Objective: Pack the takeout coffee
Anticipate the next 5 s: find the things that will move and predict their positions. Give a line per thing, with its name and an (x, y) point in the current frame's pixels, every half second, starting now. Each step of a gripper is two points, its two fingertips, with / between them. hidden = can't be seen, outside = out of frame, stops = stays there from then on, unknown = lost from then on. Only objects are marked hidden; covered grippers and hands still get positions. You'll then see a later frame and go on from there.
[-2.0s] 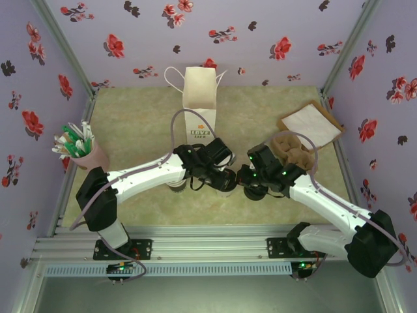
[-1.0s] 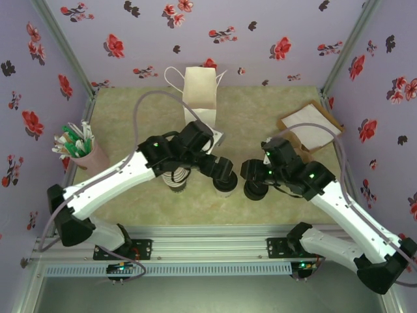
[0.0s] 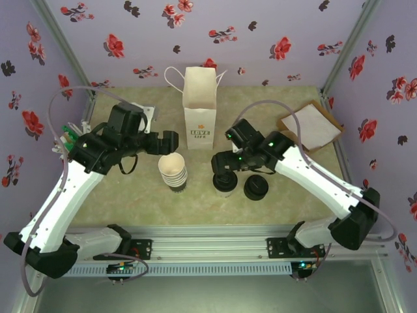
white paper bag: (199, 108) (199, 108) (199, 108) (199, 108) (199, 108) (199, 108) (199, 108) (204, 109) (208, 111) stops
coffee cup with black lid: (225, 183) (224, 183) (223, 184) (221, 185) (214, 187) (210, 188) stops
robot's left gripper: (149, 136)/(175, 138) (147, 140)/(171, 140) (150, 139)/(174, 139) (152, 139)/(175, 139) (153, 140)/(176, 139) (153, 137)/(171, 135) (159, 125)/(169, 120) (178, 126)/(186, 121) (187, 134)/(196, 129) (155, 91)/(163, 86) (175, 90)/(180, 85)
robot's right gripper: (218, 167)/(242, 163) (213, 173)/(237, 167) (214, 177)/(236, 174) (209, 179)/(230, 177) (202, 184)/(222, 182) (202, 185)/(224, 182) (214, 143)/(239, 143) (211, 101)/(235, 104) (222, 98)/(240, 99) (222, 101)/(245, 102) (249, 105)/(274, 109)

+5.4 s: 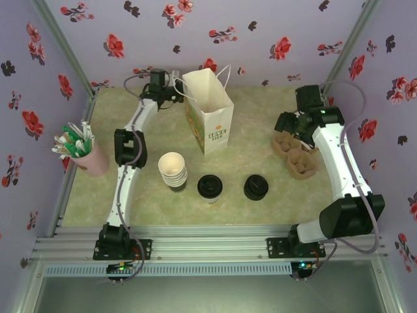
white paper bag: (208, 111) (218, 120) (225, 128) (231, 136) stops
robot's left gripper: (192, 93)/(196, 88) (209, 109)/(213, 104) (221, 116)/(225, 113) (222, 121)/(227, 115) (205, 100)/(211, 90) (198, 106)/(205, 96) (185, 112)/(196, 104) (177, 133)/(195, 134) (173, 138)/(193, 139) stops
robot's right gripper: (282, 127)/(303, 136) (283, 134)/(303, 143) (284, 140)/(304, 149) (285, 148)/(306, 160) (278, 153)/(297, 165) (266, 155)/(284, 168) (280, 153)/(297, 162) (286, 154)/(299, 157) (284, 154)/(296, 157) stops

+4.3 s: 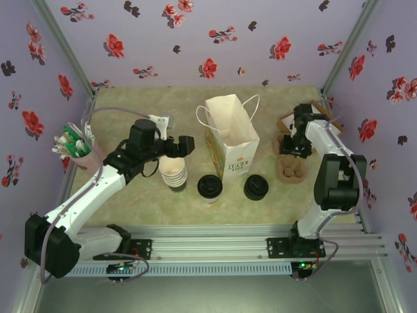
brown pulp cup carrier: (291, 157) (291, 157) (290, 157) (291, 155) (294, 140) (278, 123) (250, 108) (233, 104) (233, 116) (233, 121) (232, 125)
robot's left gripper: (173, 139)/(193, 140) (174, 139)/(193, 140) (173, 139)/(193, 140) (175, 139)/(195, 141) (168, 128)/(190, 129) (163, 108)/(182, 102) (182, 105)/(197, 100) (190, 109)/(204, 104) (192, 109)/(207, 104) stops
robot's right gripper: (284, 154)/(295, 156) (284, 155)/(295, 157) (286, 155)/(293, 156) (287, 153)/(295, 155) (291, 144)/(299, 147) (279, 115)/(287, 117) (240, 99)/(248, 99) (228, 108)/(236, 107) (228, 116)/(236, 115) (228, 122)/(235, 121) (227, 127)/(234, 126)

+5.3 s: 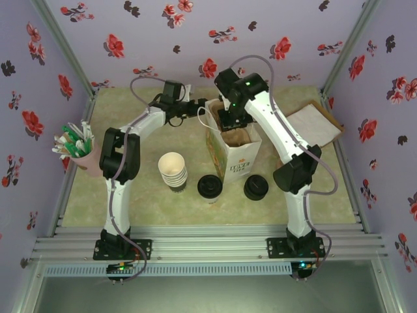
brown pulp cup carrier: (231, 128) (232, 130) (232, 132) hidden hidden hidden hidden (228, 143) stops
robot's left gripper: (196, 112)/(210, 108) (196, 113)/(210, 109) (196, 115)/(210, 111) (192, 118)/(206, 114) (186, 116)/(200, 111) (182, 115)/(197, 110) (174, 109)/(190, 104) (165, 115)/(183, 109) (157, 127)/(176, 122) (172, 144)/(192, 145) (172, 144)/(192, 145)
robot's right gripper: (226, 130)/(233, 128) (227, 129)/(235, 127) (229, 134)/(236, 132) (227, 143)/(234, 141) (226, 153)/(232, 151) (225, 157)/(232, 155) (221, 153)/(233, 150) (218, 137)/(234, 133) (219, 122)/(241, 119) (246, 153)/(264, 152) (245, 151)/(260, 151)

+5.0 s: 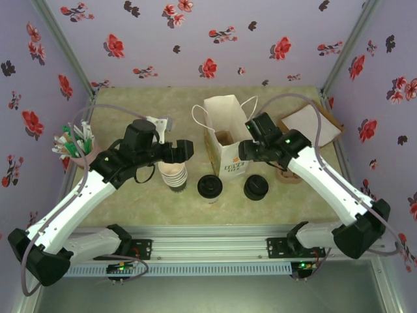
coffee cup with black lid: (210, 188) (210, 188) (210, 188) (210, 188) (210, 188) (210, 188) (210, 188) (211, 188) (212, 186) (213, 184) (215, 166)
robot's left gripper: (172, 144)/(192, 145) (170, 144)/(191, 145) (162, 143)/(184, 145) (154, 153)/(176, 154) (145, 158)/(167, 159) (145, 158)/(167, 159) (145, 158)/(167, 160) (145, 158)/(167, 160) (145, 158)/(167, 160) (141, 148)/(165, 145) (149, 109)/(167, 101)
robot's right gripper: (245, 151)/(260, 151) (241, 145)/(259, 145) (231, 162)/(255, 159) (207, 182)/(230, 171) (201, 191)/(218, 174) (203, 193)/(217, 176) (203, 192)/(217, 176) (204, 192)/(217, 177) (205, 192)/(217, 179) (207, 190)/(220, 178) (211, 172)/(226, 160)

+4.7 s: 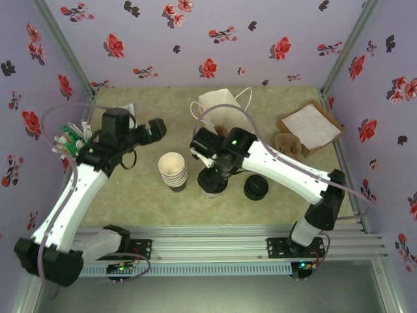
white paper bag: (225, 132) (225, 132) (225, 132) (226, 132) (227, 136) (227, 138) stops
coffee cup with black lid: (214, 183) (216, 155) (233, 126) (230, 119) (232, 126) (234, 134) (234, 139) (233, 140) (233, 140) (233, 143) (234, 144)
robot's left gripper: (139, 132)/(161, 125) (160, 99)/(176, 92) (189, 93)/(203, 90) (195, 104)/(208, 101) (195, 113)/(208, 110) (195, 114)/(208, 111) (195, 113)/(208, 111) (185, 113)/(198, 109) (176, 125)/(186, 121) (191, 133)/(199, 130) (195, 132)/(203, 130)
robot's right gripper: (208, 186)/(221, 174) (214, 159)/(230, 147) (234, 129)/(253, 121) (224, 118)/(242, 113) (223, 126)/(241, 120) (228, 133)/(244, 128) (226, 140)/(242, 135) (226, 144)/(242, 138) (227, 143)/(242, 138) (228, 149)/(244, 144) (229, 153)/(244, 148)

